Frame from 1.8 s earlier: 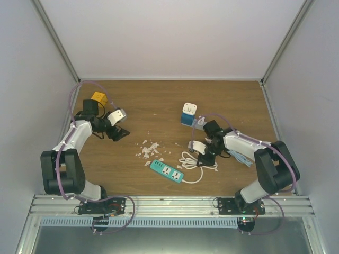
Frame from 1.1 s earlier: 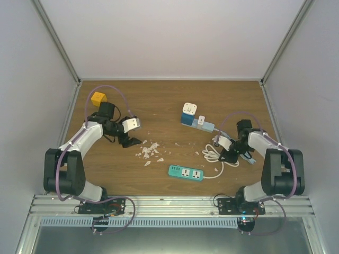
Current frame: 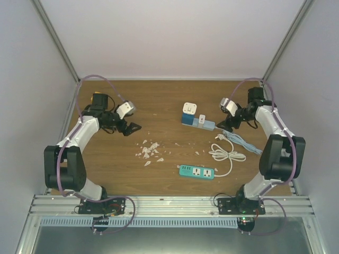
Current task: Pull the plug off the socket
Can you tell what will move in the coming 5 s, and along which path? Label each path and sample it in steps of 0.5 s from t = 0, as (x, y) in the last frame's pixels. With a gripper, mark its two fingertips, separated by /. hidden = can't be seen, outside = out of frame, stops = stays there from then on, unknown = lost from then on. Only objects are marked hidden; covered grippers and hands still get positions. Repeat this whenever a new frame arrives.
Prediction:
light blue power strip: (198, 124) (198, 124) (198, 124) (197, 124) (182, 136) (173, 145) (172, 147) stops
white square plug adapter: (190, 108) (190, 108) (189, 108) (188, 109) (171, 124) (160, 135) (159, 138) (159, 138) (159, 138) stops
blue cube adapter: (188, 117) (188, 117) (188, 117) (187, 117) (171, 132) (161, 143) (160, 146) stops
small white charger: (201, 120) (201, 120) hidden hidden (177, 138) (176, 141) (174, 143) (174, 143) (174, 144) (175, 146) (175, 147)
robot's left gripper: (132, 114)/(140, 128) (109, 102)/(122, 110) (96, 93)/(112, 102) (98, 93)/(113, 104) (105, 97)/(118, 111) (131, 116)/(137, 132) (144, 128)/(148, 140) (152, 133)/(155, 141) (156, 133)/(158, 139) (156, 132)/(158, 138) (153, 130)/(157, 137)
robot's right gripper: (217, 126)/(223, 112) (202, 128)/(205, 112) (196, 126)/(198, 116) (195, 126)/(196, 117) (180, 135)/(179, 126) (171, 150)/(169, 140) (169, 149)/(166, 132) (167, 149)/(165, 133) (166, 148)/(164, 132) (166, 147)/(164, 133) (165, 146)/(163, 135)

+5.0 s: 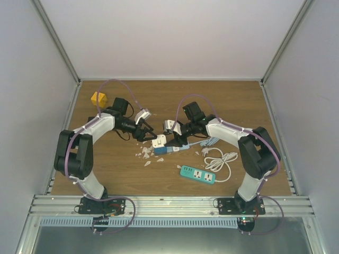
robot's left gripper: (153, 130)/(157, 138) (155, 137)/(157, 142) (156, 136)/(156, 141) (155, 131)/(157, 141) (158, 134)/(160, 145) (160, 136)/(161, 142) (160, 136)/(161, 140) (160, 138)/(160, 141) (160, 138)/(161, 141) (160, 139)/(160, 143) (156, 134)/(157, 137)
robot's right gripper: (165, 146)/(163, 135) (165, 145)/(163, 134) (164, 146)/(163, 133) (163, 141)/(162, 135) (163, 141)/(162, 136) (164, 146)/(163, 137) (160, 150)/(159, 140) (159, 149)/(158, 141) (159, 149)/(158, 141) (160, 149)/(158, 139) (162, 151)/(160, 137)

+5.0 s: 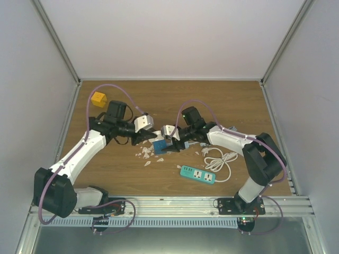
white square plug adapter: (156, 137) (156, 129) (157, 126) (158, 125) (158, 124) (159, 124) (160, 126) (158, 126) (157, 124) (157, 123) (157, 121)
robot's left gripper: (156, 132)/(156, 136) (154, 123)/(154, 126) (157, 122)/(156, 125) (157, 120)/(157, 122) (156, 118)/(156, 121) (159, 119)/(158, 123) (158, 122)/(158, 126) (158, 123)/(157, 127) (157, 122)/(157, 127) (157, 122)/(157, 126) (159, 117)/(159, 121)
robot's right gripper: (162, 150)/(160, 137) (169, 131)/(170, 118) (162, 124)/(163, 109) (159, 128)/(158, 110) (160, 132)/(159, 113) (160, 132)/(158, 114) (159, 133)/(158, 115) (157, 132)/(156, 115) (157, 130)/(157, 114) (157, 128)/(157, 113) (158, 122)/(160, 105)

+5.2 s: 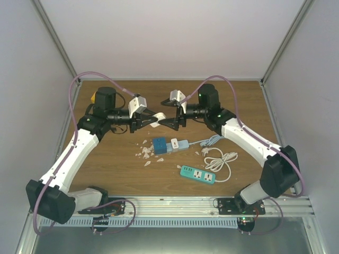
white square plug adapter: (157, 120) (145, 113) (134, 104) (128, 102) hidden hidden hidden hidden (114, 107) stops
robot's left gripper: (156, 116)/(157, 119) (142, 110)/(144, 112) (132, 100)/(134, 103) (125, 100)/(127, 102) (117, 97)/(119, 99) (114, 101)/(117, 104) (115, 101)/(126, 111) (120, 94)/(134, 106) (137, 119)/(144, 136) (145, 137)/(148, 155) (148, 135)/(152, 153)
robot's right gripper: (159, 122)/(162, 103) (169, 117)/(176, 93) (180, 114)/(192, 92) (185, 117)/(196, 96) (182, 117)/(193, 96) (180, 116)/(191, 95) (178, 122)/(185, 100) (178, 134)/(180, 112) (182, 149)/(178, 130) (179, 150)/(176, 134) (179, 151)/(175, 135)

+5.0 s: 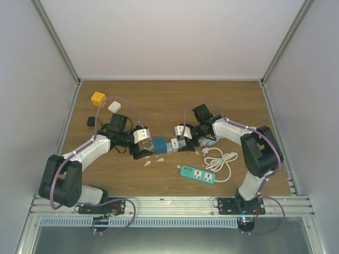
light blue power strip: (172, 147) (172, 147) (172, 147) (171, 146) (169, 145) (167, 145) (166, 144) stops
blue cube adapter: (159, 146) (159, 146) (159, 145) (159, 145) (157, 144) stops
small white charger: (175, 143) (175, 143) (175, 143) (173, 142) (171, 141) (169, 141) (168, 140) stops
robot's left gripper: (149, 136)/(152, 154) (153, 137)/(156, 153) (159, 140)/(161, 153) (159, 141)/(161, 152) (157, 140)/(159, 151) (156, 139)/(158, 150) (154, 139)/(156, 150) (154, 138)/(156, 149) (154, 138)/(156, 150) (154, 138)/(156, 149) (160, 138)/(160, 151)
robot's right gripper: (178, 151)/(175, 135) (174, 151)/(172, 137) (173, 150)/(171, 141) (172, 149)/(170, 140) (170, 149)/(168, 139) (168, 148)/(167, 139) stops

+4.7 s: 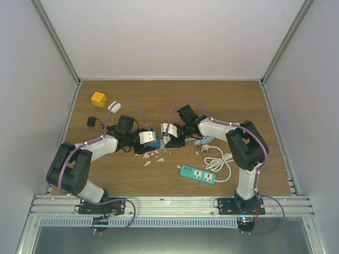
blue cube adapter: (154, 142) (156, 143) (134, 117) (124, 104) (125, 106) (127, 109) (129, 111) stops
robot's left gripper: (154, 138)/(156, 149) (157, 139)/(158, 151) (131, 116)/(134, 127) (117, 97)/(122, 107) (120, 105)/(125, 114) (119, 110)/(124, 118) (119, 109)/(126, 120) (126, 105)/(133, 116) (148, 114)/(150, 130) (161, 135)/(159, 150) (165, 134)/(165, 149)
robot's right gripper: (166, 147)/(165, 138) (166, 147)/(165, 138) (166, 147)/(166, 137) (166, 146)/(166, 137) (166, 146)/(166, 137) (166, 146)/(166, 137) (168, 148)/(169, 137) (169, 149)/(171, 134) (175, 149)/(175, 132) (177, 151)/(177, 138) (177, 147)/(177, 139)

